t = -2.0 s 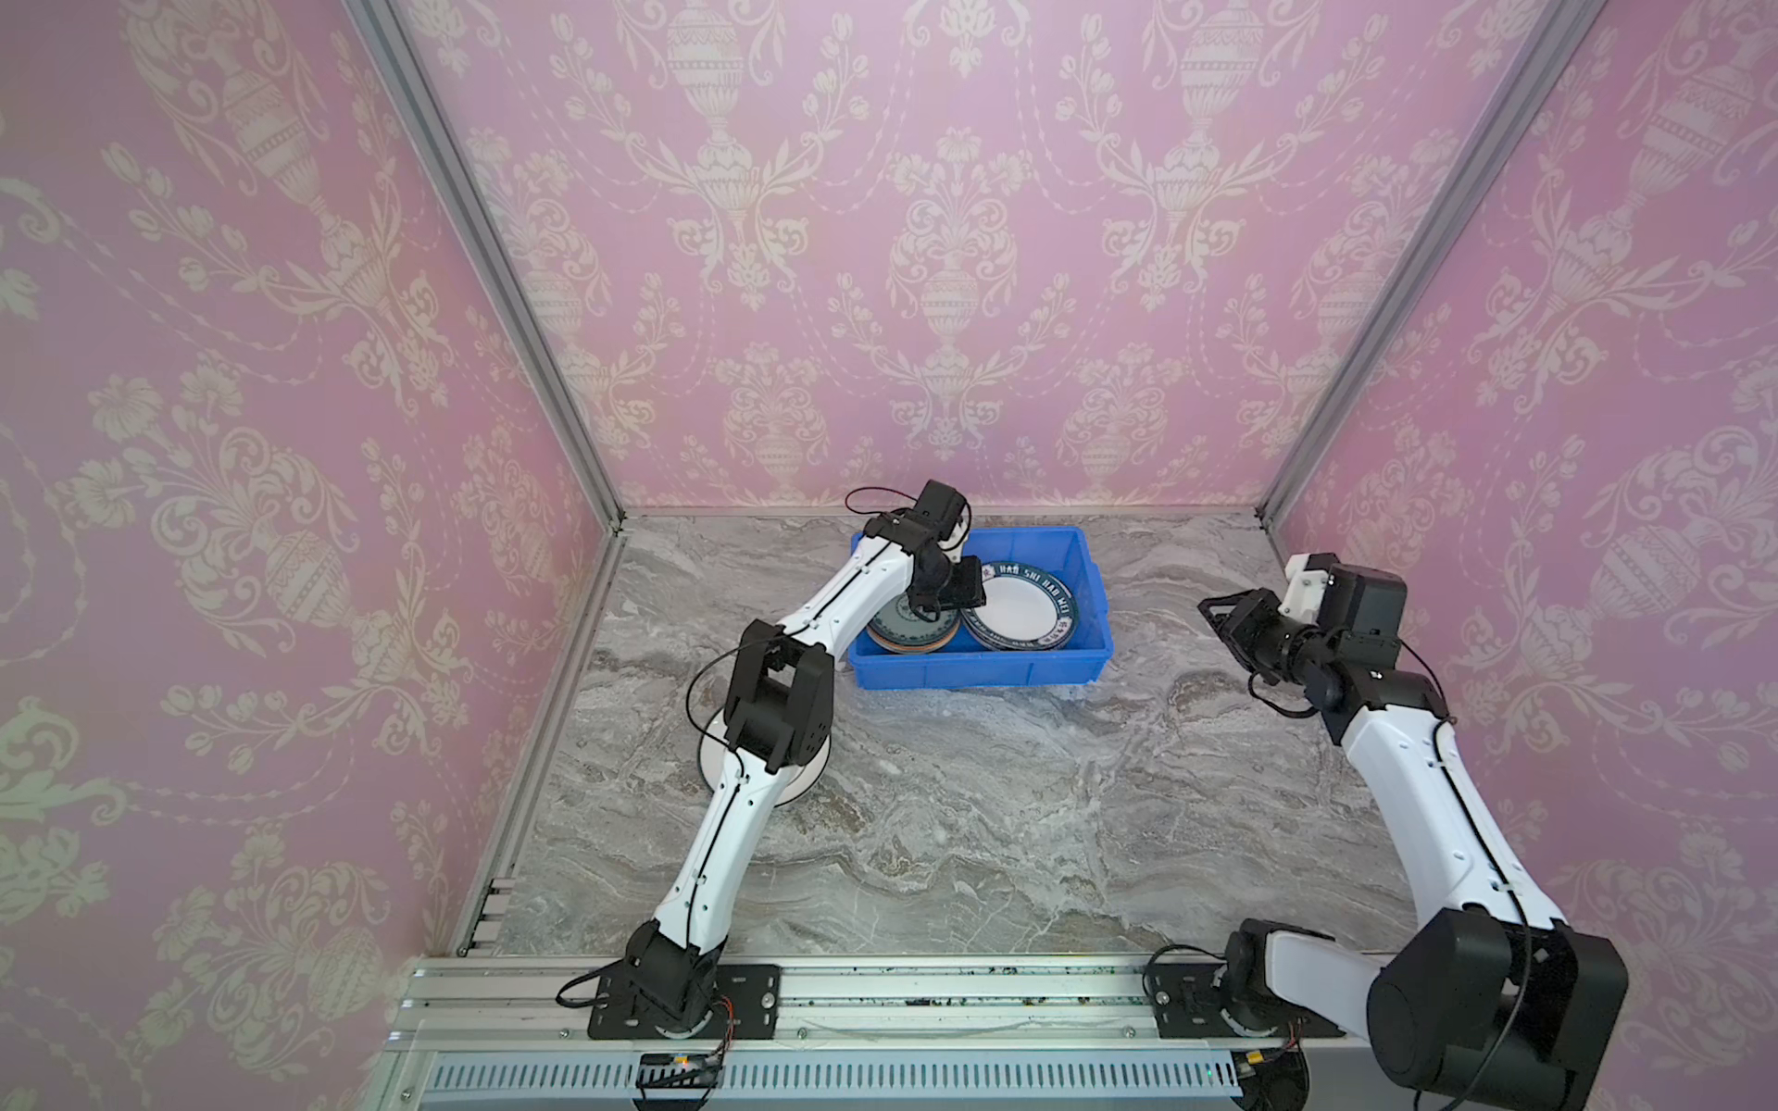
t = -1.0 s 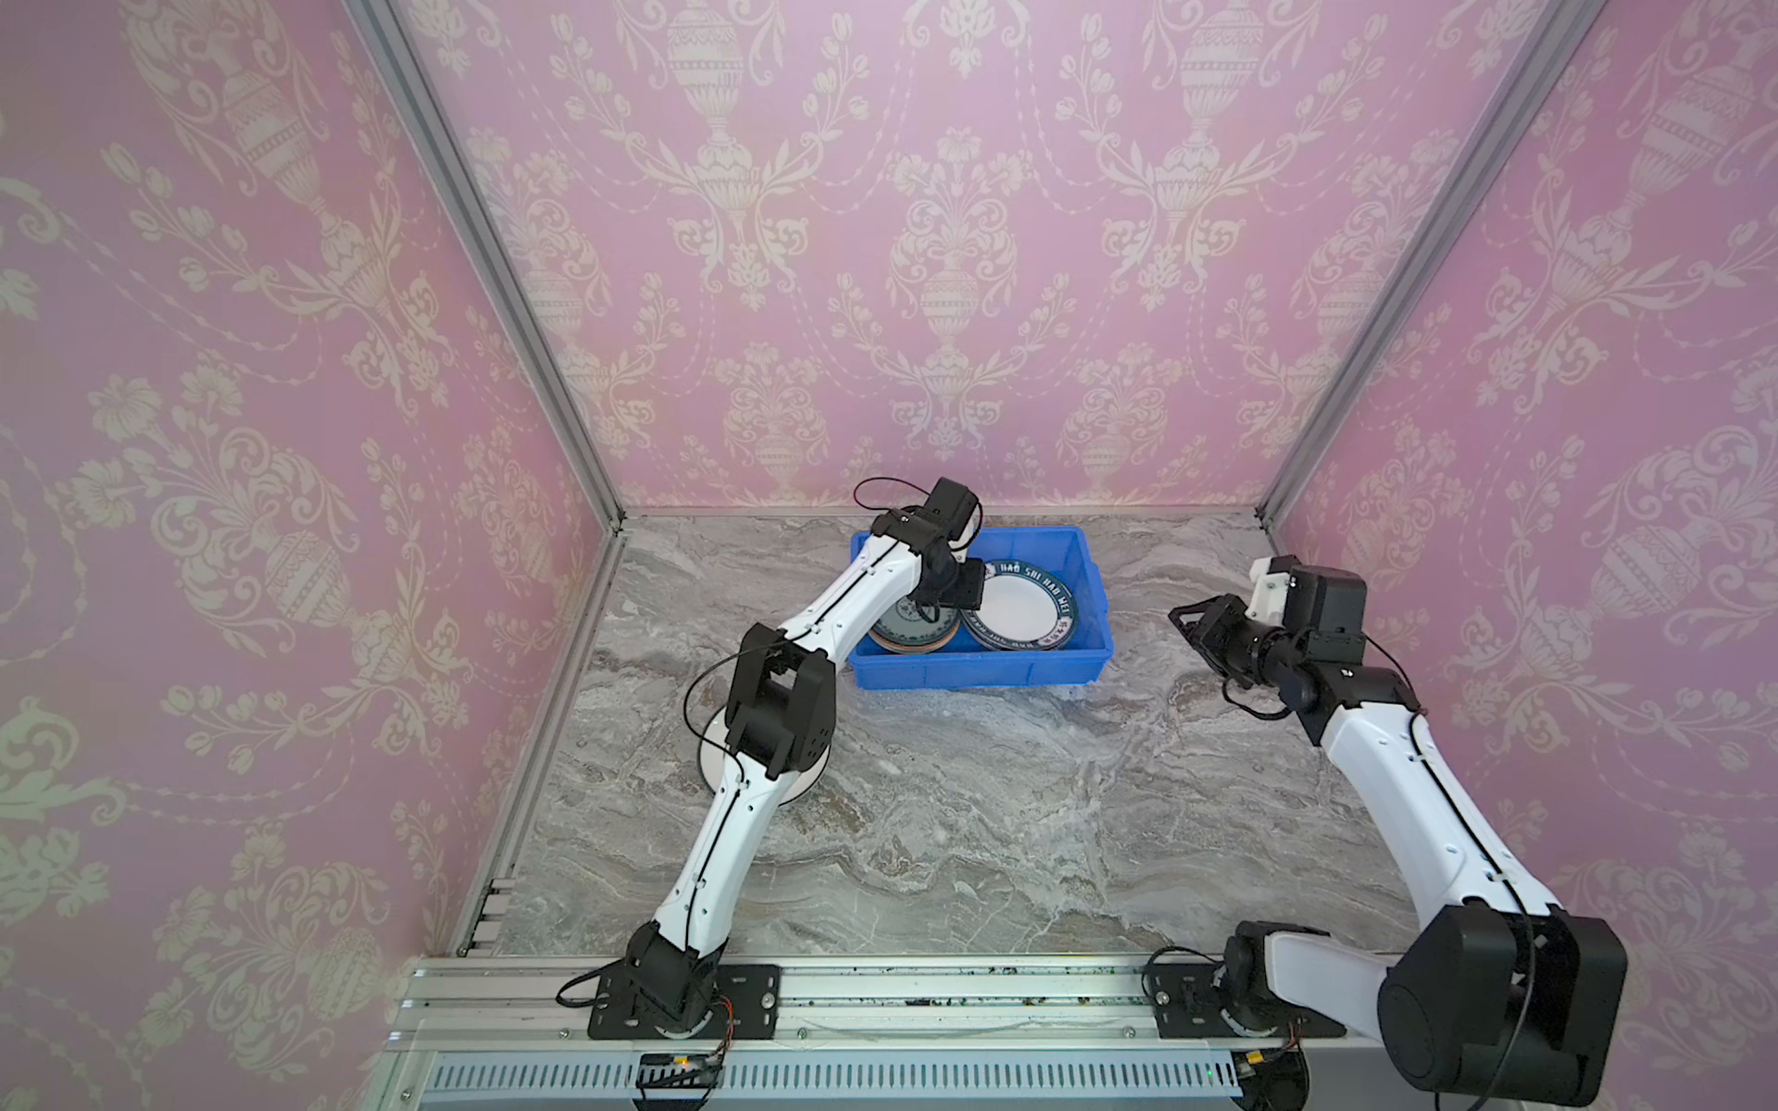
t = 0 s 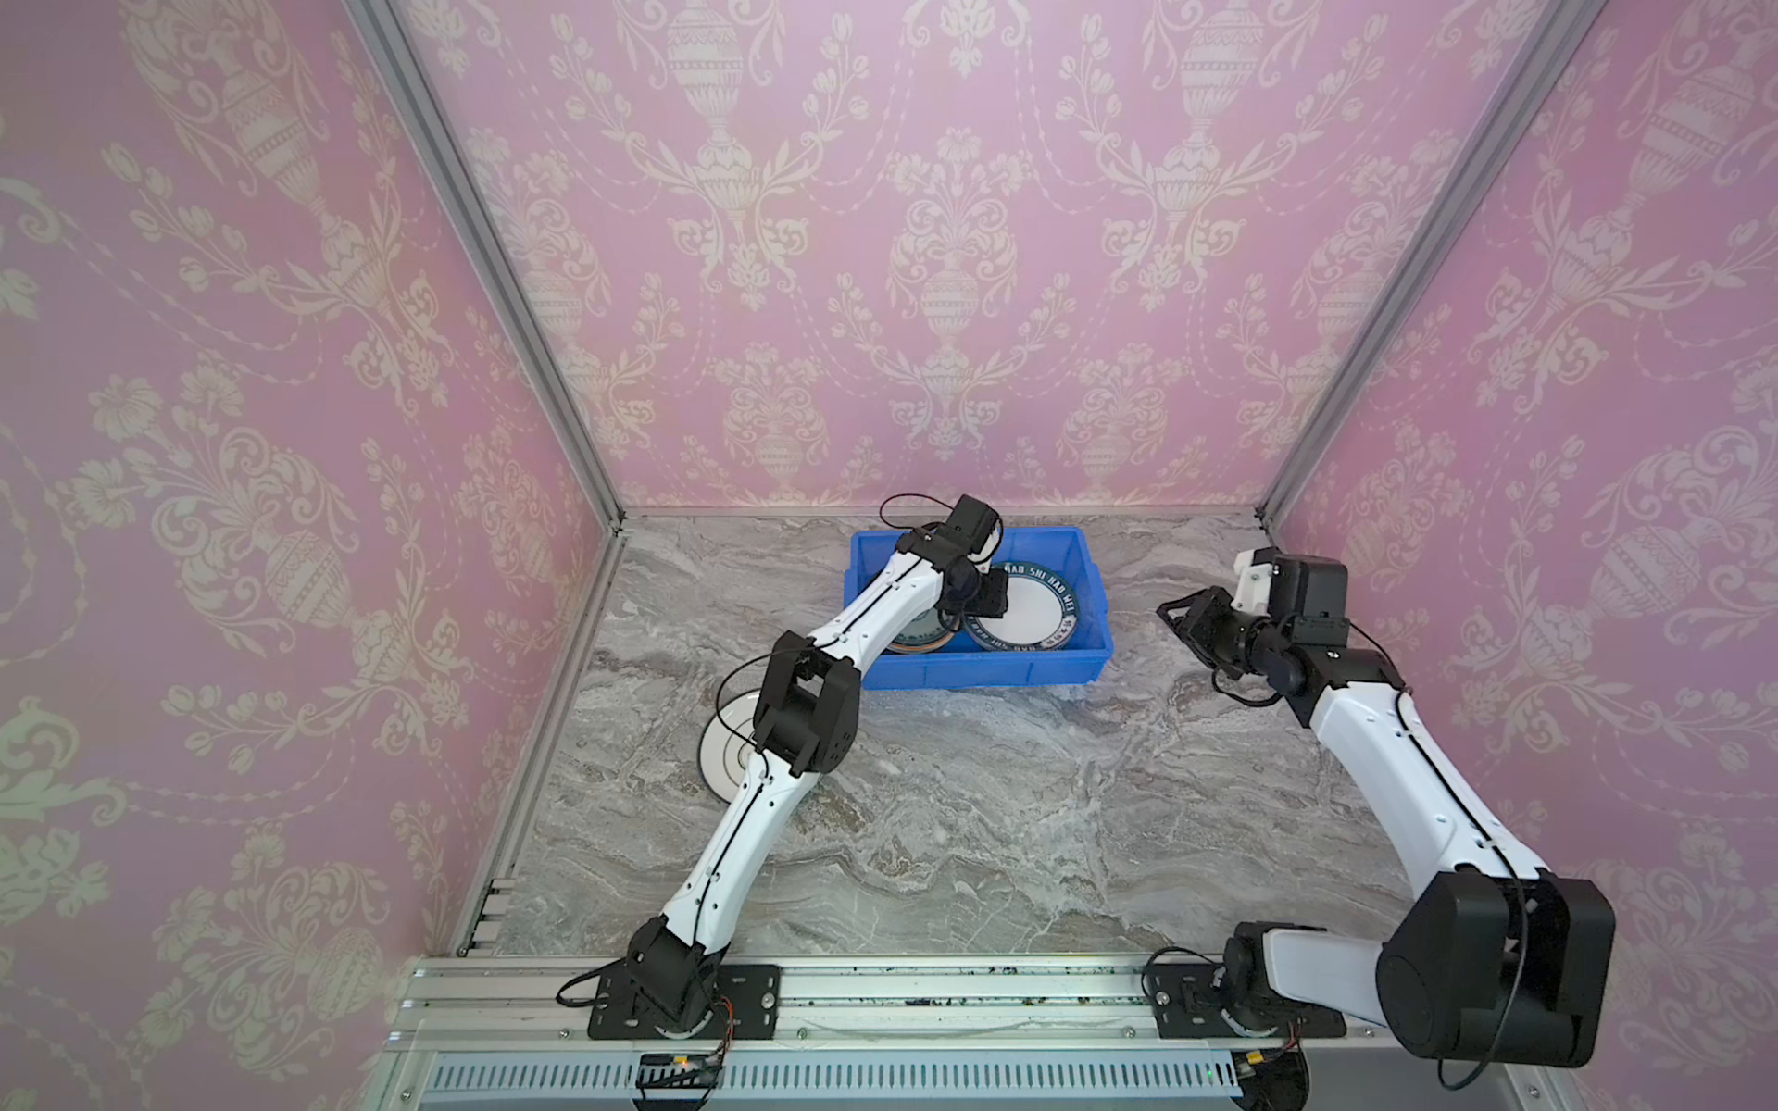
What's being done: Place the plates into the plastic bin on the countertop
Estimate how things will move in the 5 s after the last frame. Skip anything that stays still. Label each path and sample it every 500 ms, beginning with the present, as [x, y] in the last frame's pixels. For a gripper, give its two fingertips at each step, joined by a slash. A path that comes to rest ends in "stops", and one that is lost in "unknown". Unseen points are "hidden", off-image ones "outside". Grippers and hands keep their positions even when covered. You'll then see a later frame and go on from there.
white plate with thin dark rim: [767, 747] [767, 747] [767, 747] [767, 747] [766, 747] [763, 744] [761, 743] [789, 775] [873, 747] [1000, 622] [995, 595]
robot's left gripper: [977, 604]/[1004, 606] [975, 548]/[1011, 549] [858, 648]/[895, 640] [781, 709]/[811, 690] [771, 717]/[797, 697] [766, 720]/[792, 697] [767, 724]/[793, 701] [764, 712]/[791, 690] [772, 653]/[801, 631] [869, 596]/[894, 583] [925, 597]/[938, 588]
robot's right gripper: [1160, 609]/[1172, 621] [1093, 602]/[1103, 610] [970, 686]/[979, 690] [860, 776]/[877, 784] [833, 769]/[847, 779] [809, 749]/[821, 758] [800, 746]/[807, 752] [831, 770]/[832, 771] [924, 782]/[925, 783] [1057, 633]/[1057, 633] [1045, 602]/[1046, 602]

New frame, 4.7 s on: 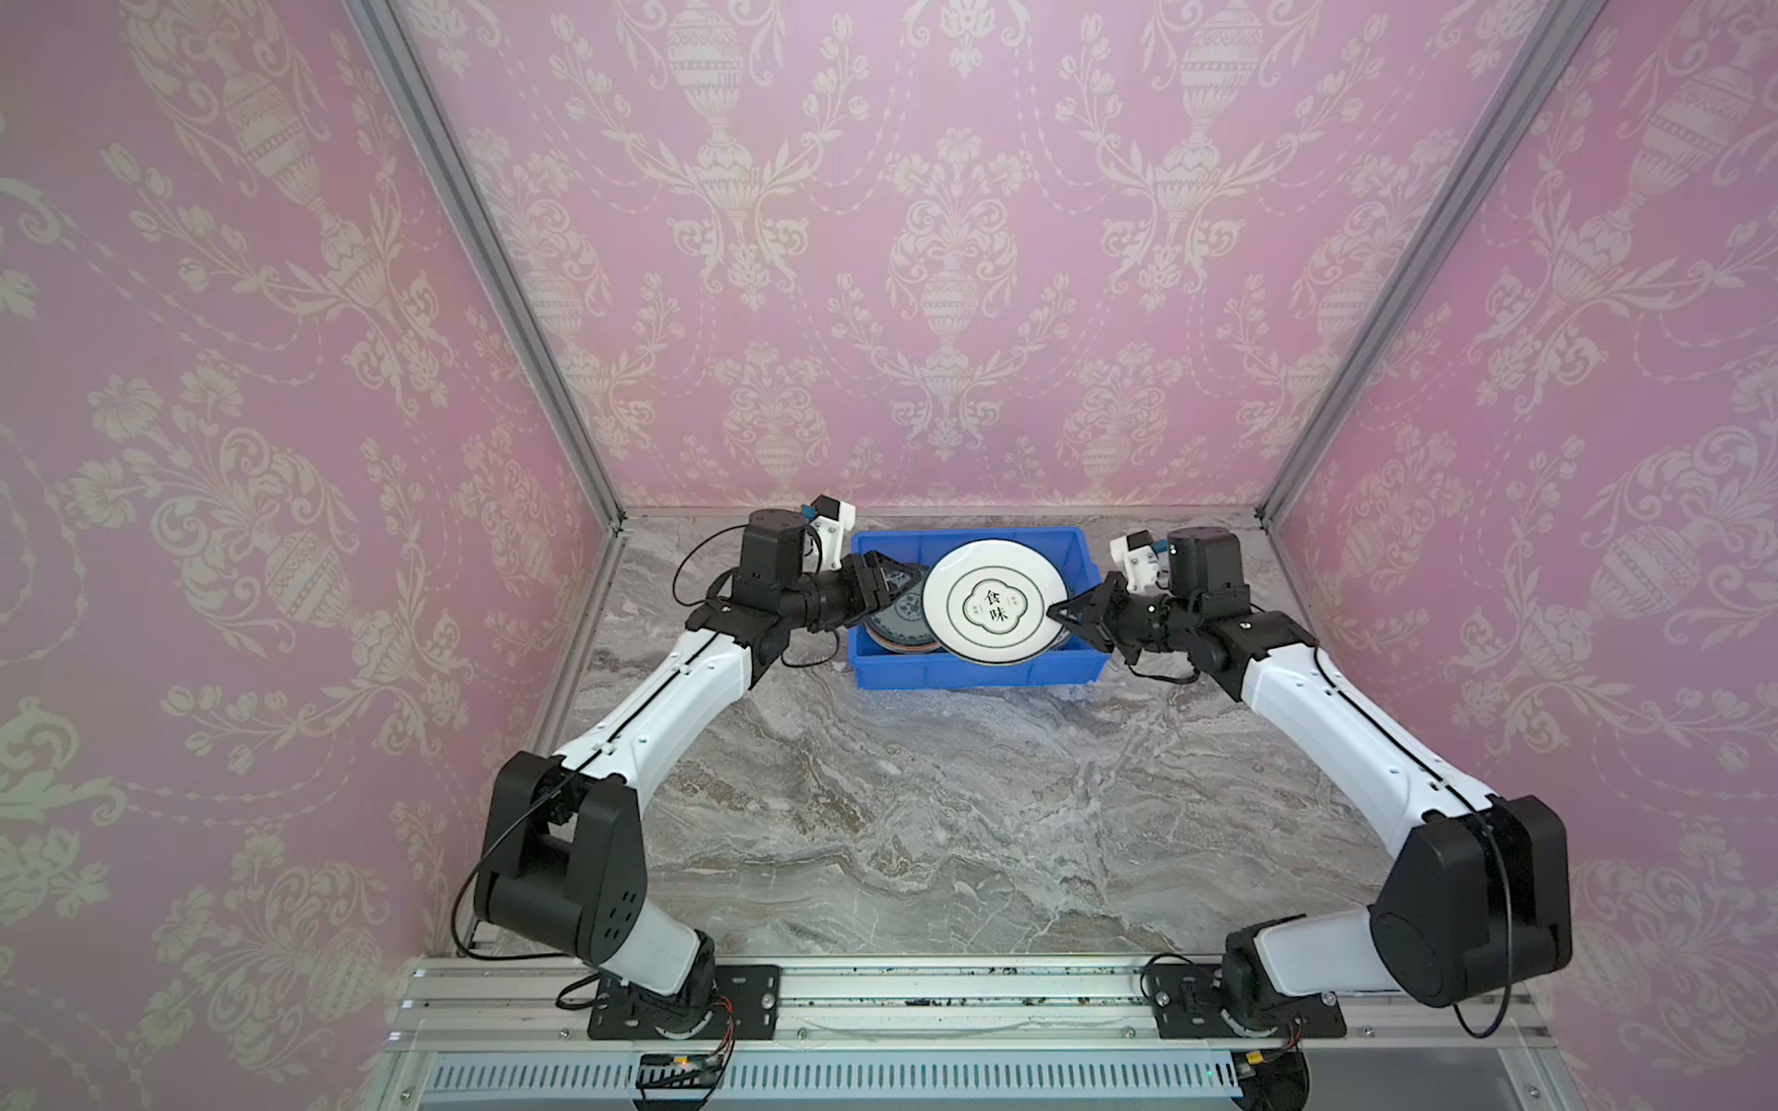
robot's left gripper: [897, 590]/[920, 577] [934, 575]/[936, 573] [937, 564]/[939, 563] [954, 565]/[956, 564] [970, 571]/[972, 570] [975, 579]/[977, 578] [967, 580]/[982, 577] [956, 580]/[973, 578] [927, 572]/[967, 571] [812, 639]/[879, 659] [659, 710]/[731, 699]
robot's right gripper: [1049, 611]/[1050, 612] [1045, 597]/[1046, 597] [1097, 580]/[1106, 600] [1147, 579]/[1154, 601] [1146, 582]/[1153, 603] [1145, 585]/[1152, 606] [1145, 589]/[1152, 609] [1125, 596]/[1132, 617] [1082, 592]/[1105, 617] [1109, 625]/[1173, 634] [1122, 652]/[1191, 654]

